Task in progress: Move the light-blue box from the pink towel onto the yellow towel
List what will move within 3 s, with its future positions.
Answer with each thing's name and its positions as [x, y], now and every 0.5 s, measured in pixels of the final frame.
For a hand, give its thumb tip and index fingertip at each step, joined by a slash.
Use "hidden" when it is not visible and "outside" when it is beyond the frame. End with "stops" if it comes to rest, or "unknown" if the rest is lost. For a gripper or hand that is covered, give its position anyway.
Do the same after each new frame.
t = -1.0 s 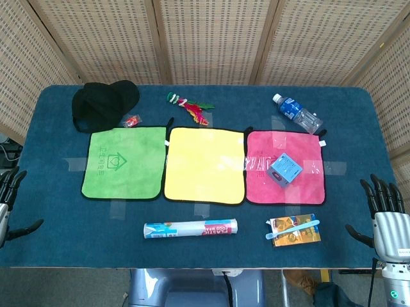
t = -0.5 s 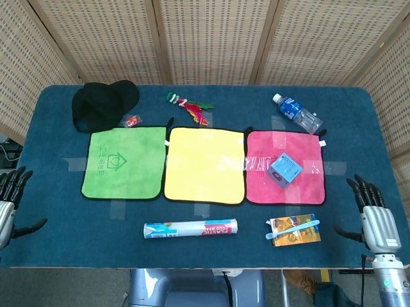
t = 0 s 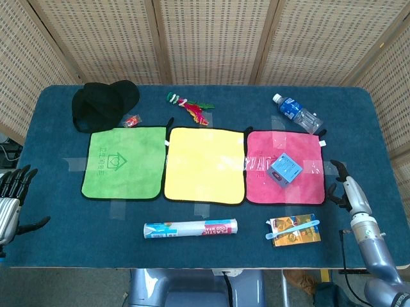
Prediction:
light-blue box: [284, 170] [283, 170] [273, 168] [250, 165] [231, 163] [211, 163] [202, 161]
right robot hand: [335, 184]/[331, 161] [313, 178]/[307, 158] [289, 176]/[283, 155] [264, 171]/[259, 153] [245, 168]/[239, 151] [222, 167]/[217, 151] [214, 163]/[209, 146]

